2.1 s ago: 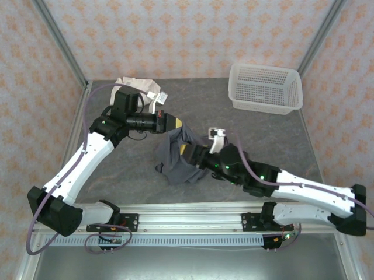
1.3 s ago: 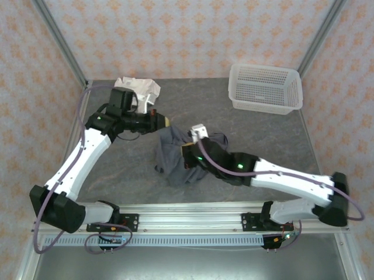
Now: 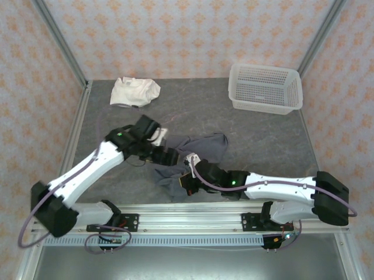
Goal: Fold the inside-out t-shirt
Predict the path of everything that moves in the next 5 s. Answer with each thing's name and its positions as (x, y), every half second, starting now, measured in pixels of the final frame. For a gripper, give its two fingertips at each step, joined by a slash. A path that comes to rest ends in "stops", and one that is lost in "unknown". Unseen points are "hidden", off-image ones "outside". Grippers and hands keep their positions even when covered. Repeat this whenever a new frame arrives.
dark grey t-shirt: (188, 162) (188, 162) (187, 161) (186, 157) (183, 158) (179, 159) (181, 163) (181, 163) (180, 164) (182, 167) (181, 171)
robot's left gripper: (157, 157)/(175, 160) (179, 168)/(181, 169) (178, 120)/(178, 120) (176, 126)/(176, 126) (168, 125)/(169, 125) (147, 130)/(156, 127) (152, 136)/(161, 138) (162, 140)/(170, 142) (171, 127)/(171, 127) (172, 127)/(172, 127) (174, 141)/(174, 141)
robot's right gripper: (181, 179)/(181, 179) (185, 175)/(185, 175) (186, 168)/(190, 167) (183, 145)/(195, 141) (178, 141)/(178, 141) (181, 131)/(181, 131) (179, 133)/(179, 133) (178, 133)/(178, 133) (191, 138)/(192, 138) (194, 137)/(206, 134) (174, 148)/(186, 133)

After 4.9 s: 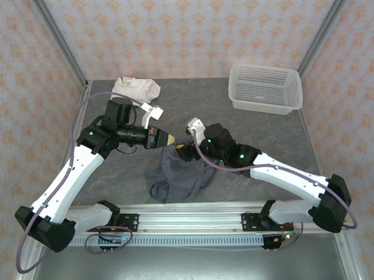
robot's left gripper: (173, 139)/(173, 139) (157, 133)/(157, 133) (147, 129)/(158, 131) (160, 131)/(171, 135) (172, 135)/(172, 135) (177, 115)/(177, 115) (185, 129)/(185, 129) (160, 132)/(160, 132) (145, 127)/(154, 127) (161, 139)/(172, 134) (168, 123)/(168, 123)
robot's right gripper: (178, 146)/(192, 132) (175, 141)/(176, 141) (181, 133)/(181, 133) (179, 132)/(179, 132) (182, 130)/(182, 130) (195, 142)/(203, 140) (180, 136)/(192, 125) (187, 140)/(187, 140) (185, 137)/(185, 137) (181, 135)/(181, 135) (194, 136)/(196, 136)

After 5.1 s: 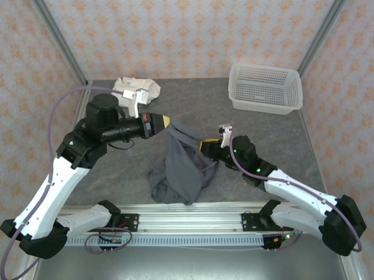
dark grey t-shirt: (183, 166) (183, 171) (183, 173) (183, 167) (183, 170) (183, 170) (184, 167) (185, 166) (201, 170) (210, 174) (209, 176)
robot's left gripper: (169, 119)/(169, 119) (177, 129)/(177, 129) (177, 130)/(177, 130) (173, 131)/(173, 131) (172, 132)/(172, 132) (172, 132)/(172, 132) (172, 134)/(172, 134) (174, 139)/(174, 139) (230, 145)/(241, 150) (128, 129)/(149, 123) (111, 143)/(131, 131)
robot's right gripper: (201, 142)/(205, 141) (190, 135)/(204, 124) (172, 134)/(190, 116) (201, 120)/(221, 113) (200, 136)/(218, 132) (174, 129)/(194, 126) (216, 132)/(225, 136) (201, 126)/(201, 126) (269, 148)/(273, 156) (206, 128)/(223, 130) (164, 175)/(174, 165)

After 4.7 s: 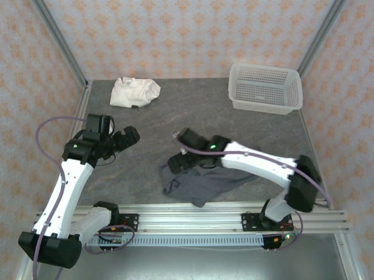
dark grey t-shirt: (209, 175) (208, 176) (163, 143) (176, 167) (177, 169) (175, 169) (176, 166) (178, 163) (176, 162) stops
robot's left gripper: (116, 147)/(136, 136) (111, 144)/(130, 132) (106, 121)/(126, 112) (134, 134)/(147, 132) (155, 165)/(172, 163) (161, 167)/(164, 166) (137, 139)/(149, 133) (170, 155)/(185, 158) (179, 129)/(179, 129) (177, 135)/(177, 135) (165, 141)/(165, 141)
robot's right gripper: (174, 164)/(191, 155) (169, 168)/(169, 168) (176, 119)/(176, 118) (188, 174)/(200, 164) (178, 168)/(189, 162) (178, 163)/(178, 163) (191, 132)/(191, 132) (186, 127)/(186, 127) (205, 130)/(208, 131) (190, 147)/(206, 148) (184, 141)/(184, 141)

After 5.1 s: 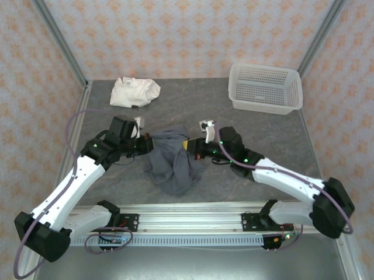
dark grey t-shirt: (174, 159) (174, 159) (174, 159) (174, 159) (173, 163) (172, 167) (172, 166) stops
robot's left gripper: (153, 144)/(153, 144) (139, 149)/(148, 145) (169, 156)/(180, 152) (168, 124)/(168, 124) (170, 144)/(170, 144) (151, 189)/(154, 189) (154, 194)/(157, 194) (159, 194)/(159, 194) (146, 160)/(157, 159) (168, 155)/(179, 157) (173, 138)/(173, 138)
robot's right gripper: (184, 143)/(184, 143) (187, 137)/(187, 137) (184, 138)/(184, 138) (205, 145)/(205, 145) (197, 132)/(207, 130) (186, 153)/(199, 155) (173, 185)/(186, 178) (172, 174)/(172, 174) (177, 140)/(177, 140) stops

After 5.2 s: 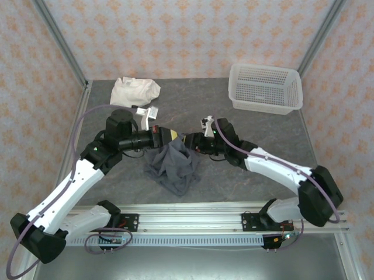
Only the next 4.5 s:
dark grey t-shirt: (172, 163) (173, 163) (173, 163) (174, 163) (174, 163) (174, 163) (174, 162) (175, 169) (175, 172) (175, 172)
robot's left gripper: (176, 134)/(176, 134) (175, 144)/(175, 144) (168, 148)/(168, 148) (156, 153)/(164, 151) (170, 155)/(175, 154) (181, 162)/(184, 161) (168, 135)/(168, 135) (166, 182)/(166, 182) (162, 205)/(162, 205) (160, 203)/(160, 203)
robot's right gripper: (183, 141)/(188, 143) (185, 154)/(193, 162) (184, 148)/(184, 148) (191, 140)/(191, 140) (192, 143)/(192, 143) (189, 142)/(189, 142) (198, 153)/(200, 155) (190, 154)/(205, 147) (170, 180)/(184, 176) (167, 182)/(179, 174)

